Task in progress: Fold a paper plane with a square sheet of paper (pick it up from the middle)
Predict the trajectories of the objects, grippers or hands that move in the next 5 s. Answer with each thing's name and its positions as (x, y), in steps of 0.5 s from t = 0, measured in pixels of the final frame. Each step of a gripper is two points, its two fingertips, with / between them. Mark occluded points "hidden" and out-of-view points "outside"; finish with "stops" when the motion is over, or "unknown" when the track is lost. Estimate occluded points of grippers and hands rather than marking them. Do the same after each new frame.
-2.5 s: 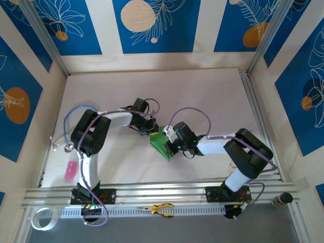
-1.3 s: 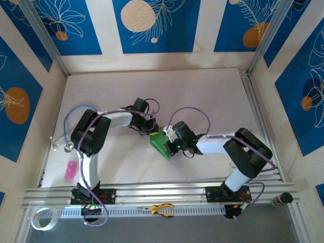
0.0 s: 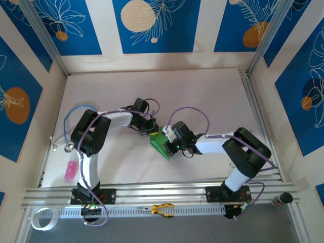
robot's left gripper: (158, 133)/(159, 133) (158, 133)/(159, 133) (154, 127)/(157, 126) (153, 139)/(153, 139) (159, 144)/(159, 144) (158, 146)/(159, 146) stops
robot's right gripper: (165, 146)/(166, 145) (165, 146)/(165, 145) (165, 145)/(165, 145) (165, 145)/(165, 145) (165, 145)/(165, 145) (165, 145)/(165, 145) (165, 146)/(166, 145) (165, 140)/(166, 139) (158, 153)/(158, 153) (161, 153)/(161, 153) (163, 156)/(163, 156)

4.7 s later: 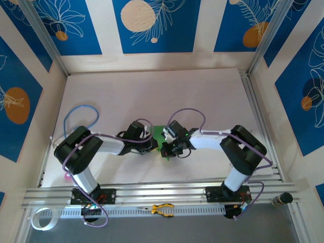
robot's left gripper: (158, 147)/(159, 147) (159, 147)/(159, 146) (159, 147)/(159, 146) (159, 146)/(159, 146) (159, 146)/(159, 146) (159, 146)/(159, 146) (159, 144)/(159, 144) (159, 144)/(159, 144) (161, 141)/(161, 141) (159, 144)/(159, 144) (152, 139)/(152, 139)
robot's right gripper: (163, 155)/(163, 155) (163, 155)/(163, 155) (163, 159)/(163, 159) (164, 157)/(164, 157) (164, 157)/(165, 157) (170, 154)/(171, 154) (164, 148)/(164, 148) (167, 149)/(167, 149) stops

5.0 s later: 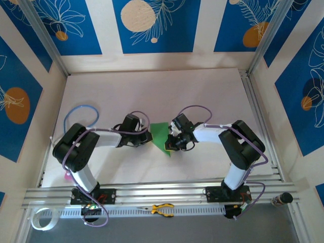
robot's left gripper: (152, 139)/(152, 139) (154, 136)/(155, 135) (156, 140)/(157, 140) (156, 141)/(156, 141) (156, 141)/(156, 141) (156, 141)/(156, 141) (156, 141)/(156, 141) (156, 141)/(156, 141) (155, 142)/(155, 142) (154, 145)/(155, 145) (148, 138)/(152, 136)
robot's right gripper: (167, 149)/(167, 149) (168, 148)/(168, 148) (169, 147)/(170, 147) (160, 144)/(160, 144) (162, 149)/(163, 149) (171, 153)/(171, 153) (175, 150)/(175, 150) (166, 148)/(166, 148) (173, 149)/(173, 149) (173, 144)/(173, 144) (169, 143)/(171, 143)

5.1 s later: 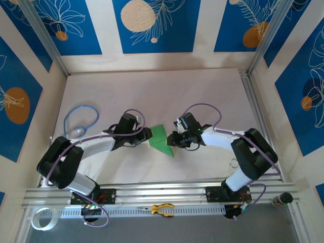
green folded paper: (159, 139) (159, 139) (159, 139) (159, 139) (162, 135) (163, 134) (164, 134) (163, 134) (162, 134) (156, 133) (156, 132)
robot's left gripper: (147, 138)/(152, 135) (149, 139)/(153, 136) (148, 139)/(153, 136) (147, 141)/(152, 137) (147, 141)/(152, 137) (152, 138)/(157, 134) (155, 136)/(159, 132) (157, 134)/(158, 133) (154, 130)/(154, 130) stops
robot's right gripper: (168, 143)/(171, 144) (166, 139)/(168, 139) (166, 140)/(168, 140) (167, 140)/(167, 140) (169, 135)/(169, 135) (170, 132)/(170, 132) (170, 132)/(170, 132) (170, 133)/(170, 133) (174, 135)/(178, 136) (162, 146)/(166, 142) (162, 143)/(166, 139)

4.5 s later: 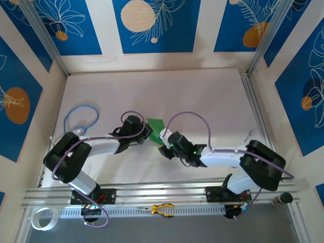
robot's left gripper: (152, 130)/(152, 130) (152, 129)/(152, 129) (153, 127)/(153, 127) (152, 129)/(152, 128) (152, 129)/(153, 128) (152, 129)/(153, 128) (150, 131)/(154, 128) (149, 130)/(152, 127) (151, 129)/(152, 128) (149, 130)/(152, 127) (145, 127)/(149, 123)
robot's right gripper: (162, 146)/(166, 142) (162, 143)/(166, 139) (162, 143)/(166, 139) (163, 140)/(167, 136) (162, 143)/(166, 138) (164, 142)/(167, 139) (165, 141)/(166, 140) (164, 141)/(165, 141) (165, 143)/(165, 142) (165, 142)/(166, 142) (166, 139)/(166, 139)

